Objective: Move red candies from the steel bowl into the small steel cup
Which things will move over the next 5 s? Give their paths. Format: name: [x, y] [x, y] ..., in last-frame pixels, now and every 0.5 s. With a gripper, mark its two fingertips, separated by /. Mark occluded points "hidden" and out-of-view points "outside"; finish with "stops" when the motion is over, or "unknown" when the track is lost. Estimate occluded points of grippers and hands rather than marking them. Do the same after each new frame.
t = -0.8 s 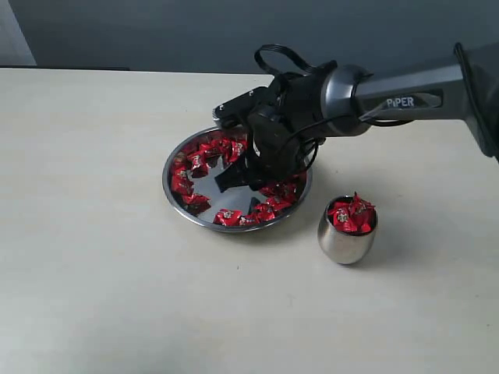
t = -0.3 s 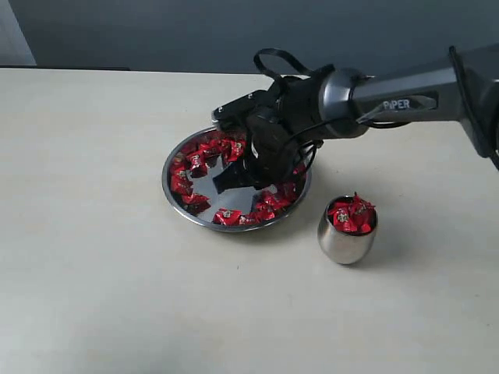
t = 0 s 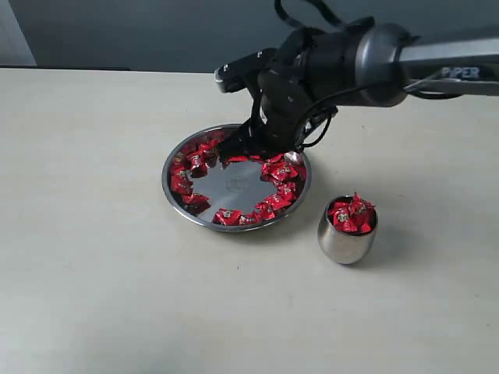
red wrapped candy: [274, 162] hidden hidden hidden hidden [350, 221] [348, 217] [346, 213] stops
robot's right gripper: [260, 156]/[270, 152] [352, 195]/[365, 192] [343, 202]/[357, 199] [340, 211]/[353, 208] [338, 213]/[350, 210] [343, 211]/[365, 205] [348, 207]/[374, 201] [284, 144]/[292, 142] [224, 77]/[224, 77] [228, 75]/[228, 75] [466, 57]/[466, 57]

